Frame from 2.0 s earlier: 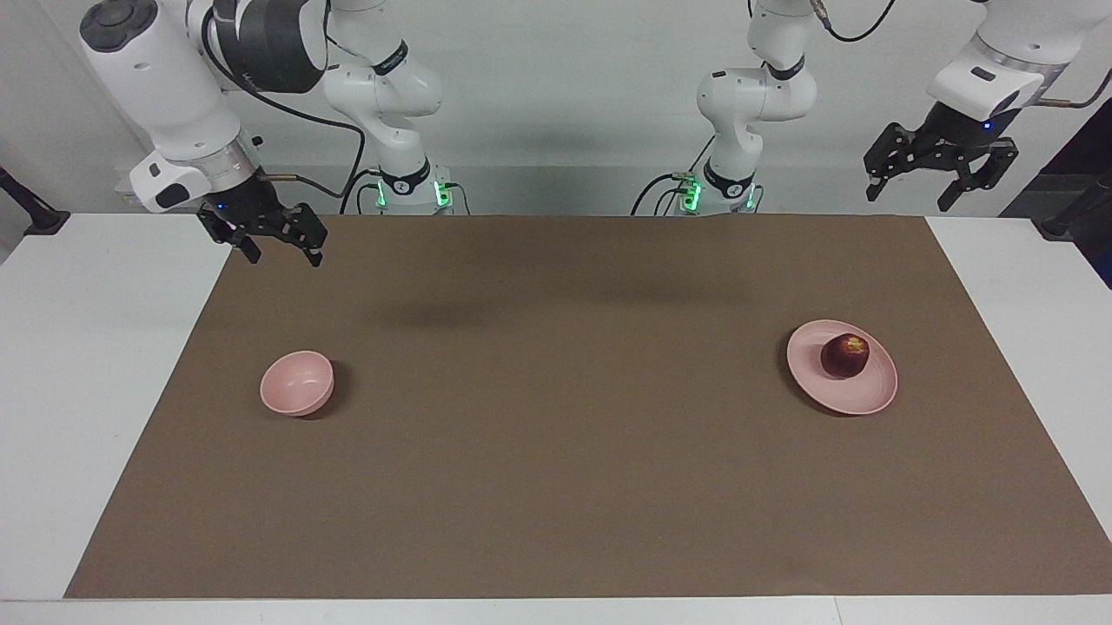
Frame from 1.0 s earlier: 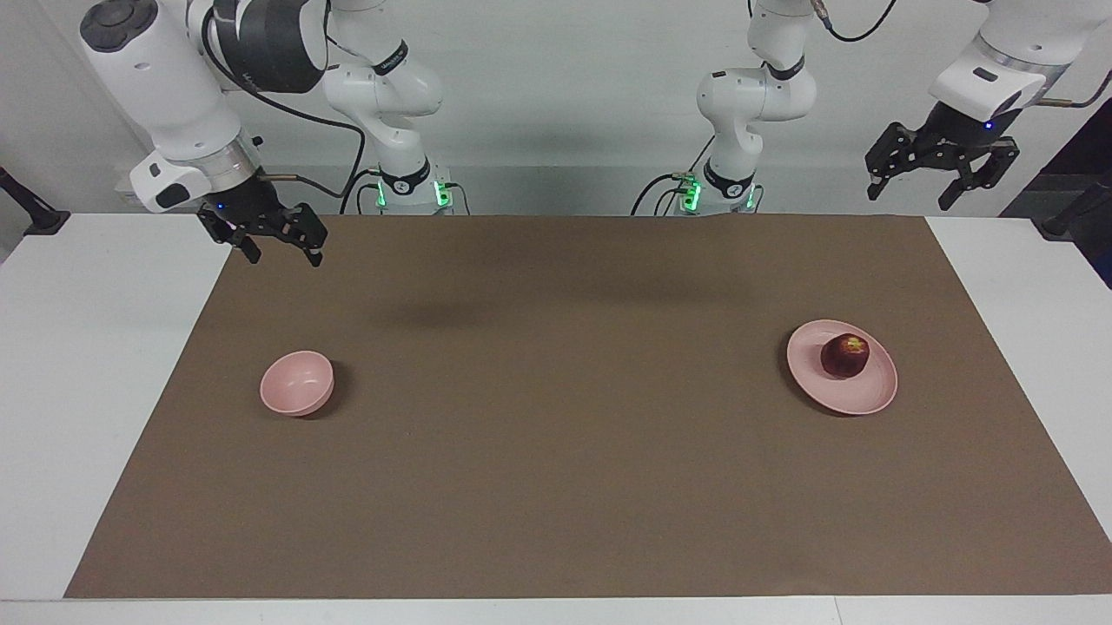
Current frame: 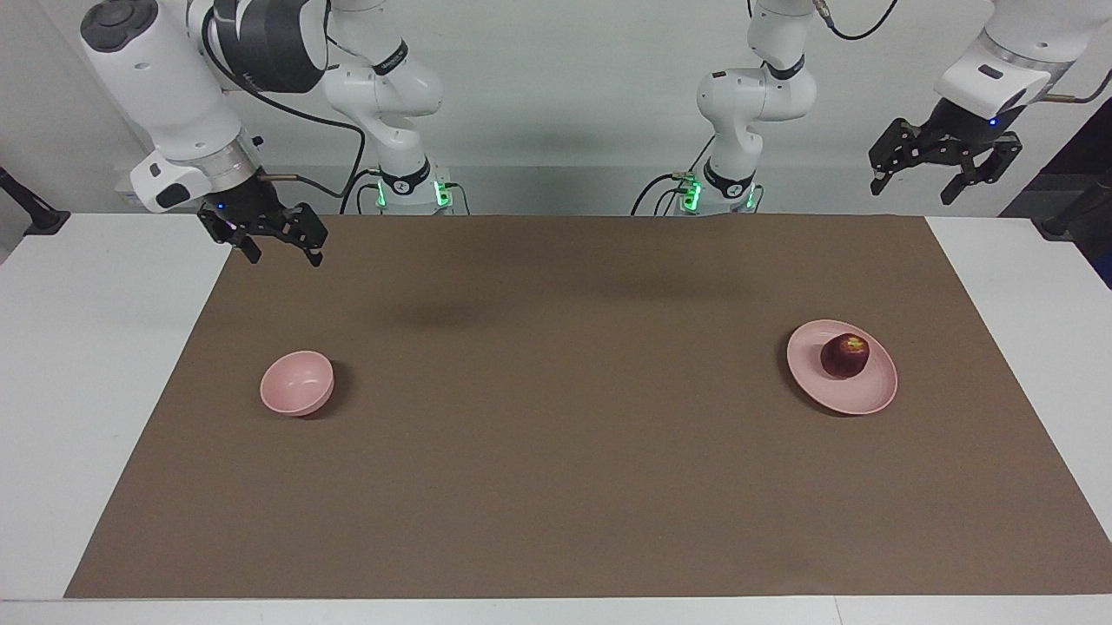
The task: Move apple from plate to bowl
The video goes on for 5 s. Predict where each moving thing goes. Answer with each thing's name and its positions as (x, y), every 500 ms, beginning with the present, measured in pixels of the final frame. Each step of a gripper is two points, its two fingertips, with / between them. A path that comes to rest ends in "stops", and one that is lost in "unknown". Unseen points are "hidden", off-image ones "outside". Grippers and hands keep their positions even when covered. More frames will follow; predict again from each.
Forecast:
robot's left gripper: (879, 190)/(945, 198) (880, 197)/(946, 205) (887, 200)/(952, 207) (886, 211)/(952, 218) (881, 248)/(943, 256) (873, 284)/(931, 294) (855, 309)/(909, 318) (845, 318)/(898, 327) (835, 328)/(886, 337) (826, 351)/(876, 360) (828, 358)/(868, 365)
robot's right gripper: (259, 259)/(316, 261) (259, 259)/(316, 261) (256, 258)/(314, 262) (255, 258)/(312, 262) (289, 254)/(336, 265) (337, 245)/(370, 264) (382, 249)/(407, 272) (425, 244)/(445, 272) (478, 232)/(496, 264) (522, 227)/(539, 261) (524, 225)/(540, 260)

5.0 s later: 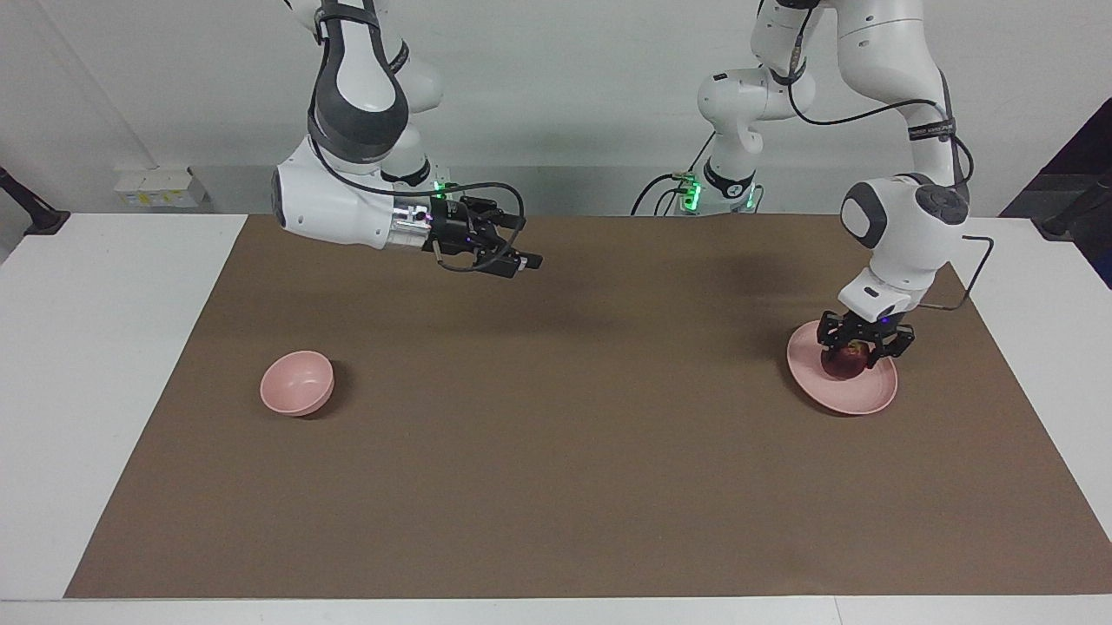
red apple: (844, 356) (848, 358) (802, 342) (712, 325) (639, 305) (601, 290) (591, 286) stops
robot's left gripper: (828, 358)/(868, 365) (831, 359)/(871, 366) (787, 339)/(826, 351) (699, 322)/(732, 335) (627, 301)/(656, 316) (587, 284)/(613, 302) (582, 282)/(608, 299) stops
robot's right gripper: (524, 225)/(540, 260) (522, 230)/(536, 266) (536, 240)/(548, 276) (537, 240)/(549, 276) (537, 248)/(548, 285) (544, 261)/(552, 297) (554, 273)/(562, 308) (570, 267)/(578, 303) (596, 264)/(601, 299) stops

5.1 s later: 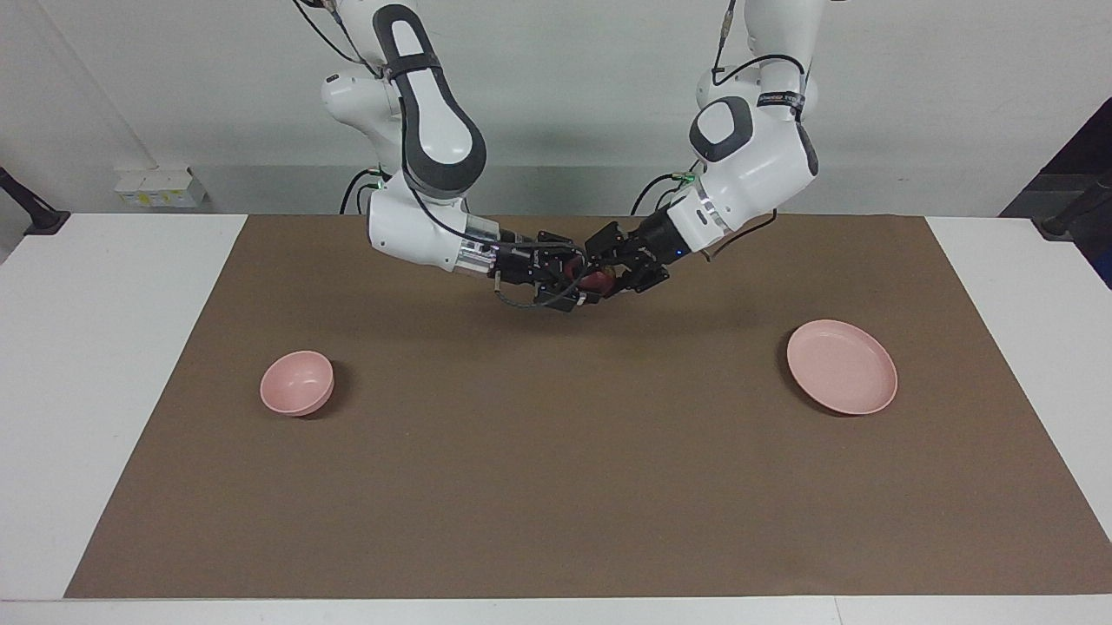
red apple: (589, 279) (569, 286) (533, 299) (457, 315) (378, 329) (312, 336) (281, 347) (279, 364) (294, 378) stops
robot's left gripper: (575, 276)/(601, 294) (583, 277)/(622, 300) (633, 302)/(679, 321) (726, 297)/(782, 310) (784, 257)/(849, 267) (816, 252)/(881, 261) (867, 250)/(933, 256) (877, 219)/(942, 225) (865, 210)/(932, 218) (872, 210)/(938, 217) (880, 211)/(946, 216)
robot's right gripper: (597, 267)/(601, 296) (574, 279)/(579, 307) (534, 292)/(548, 315) (472, 309)/(495, 325) (367, 332)/(400, 339) (297, 339)/(339, 342) (265, 352)/(309, 355) (268, 372)/(310, 375) (280, 384)/(320, 386) (258, 384)/(312, 388) (249, 369)/(306, 373)

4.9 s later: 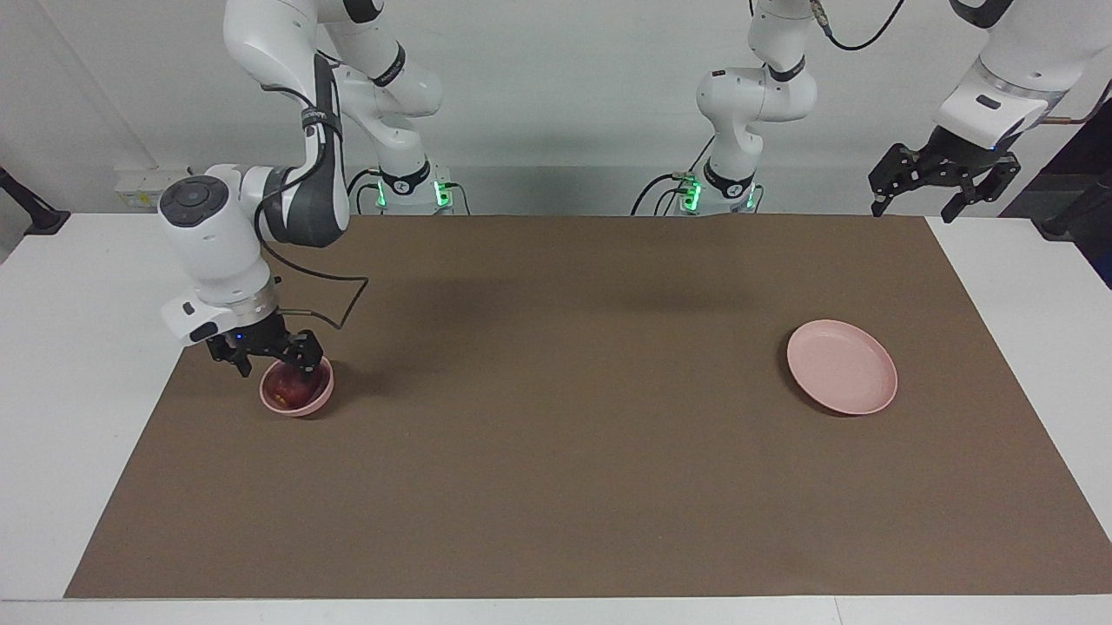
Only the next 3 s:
robot's right gripper: (249, 373)/(306, 377) (256, 350)/(316, 355) (257, 338)/(317, 343) (247, 283)/(309, 290) (254, 259)/(314, 264) stops

